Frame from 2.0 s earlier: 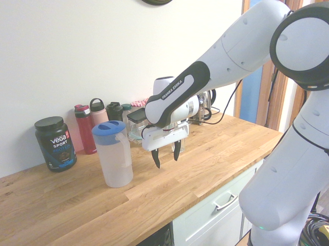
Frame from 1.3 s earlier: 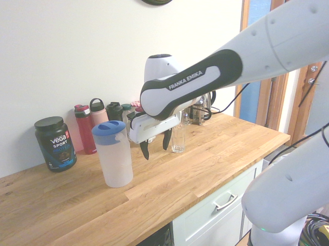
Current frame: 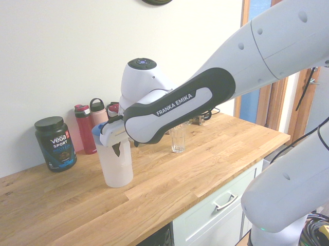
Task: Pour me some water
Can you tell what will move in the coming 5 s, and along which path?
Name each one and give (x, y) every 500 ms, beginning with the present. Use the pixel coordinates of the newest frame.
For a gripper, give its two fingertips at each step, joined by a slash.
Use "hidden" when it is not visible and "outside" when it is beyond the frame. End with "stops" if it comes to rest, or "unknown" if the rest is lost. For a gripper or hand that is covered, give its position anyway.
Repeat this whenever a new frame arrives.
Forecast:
translucent pitcher with blue lid: (114, 154) (114, 154) (114, 154) (118, 154) (148, 151) (184, 143) (218, 138) (225, 136) (218, 130) (218, 125) (208, 124)
robot gripper: (118, 157)/(137, 147) (118, 154)/(130, 148) (122, 154)/(129, 149) (126, 151)/(133, 146) (153, 140)/(161, 134) (191, 132)/(200, 124) (228, 127)/(234, 123) (234, 126)/(238, 123) (228, 118)/(231, 116) (225, 113)/(226, 111) (212, 112)/(213, 110)

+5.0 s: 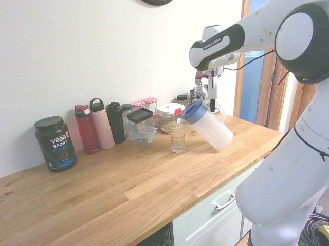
translucent pitcher with blue lid: (208, 124) (210, 119) (209, 116) (209, 114) (207, 113) (206, 109) (212, 113) (210, 108) (200, 96) (164, 108) (120, 142)
robot gripper: (212, 112)/(213, 110) (212, 107)/(213, 105) (208, 105)/(213, 103) (207, 102)/(213, 101) (207, 101)/(212, 100) (211, 98)/(214, 101) (219, 105)/(223, 101) (218, 103)/(222, 101) (209, 93)/(213, 91) (173, 104)/(178, 101) (128, 141)/(134, 138)

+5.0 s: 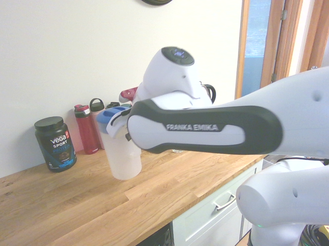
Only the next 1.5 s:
translucent pitcher with blue lid: (120, 142) (115, 153) (111, 155) (112, 155)
robot gripper: (128, 141)/(134, 138) (121, 152)/(127, 148) (117, 155)/(134, 146) (115, 154)/(136, 144)

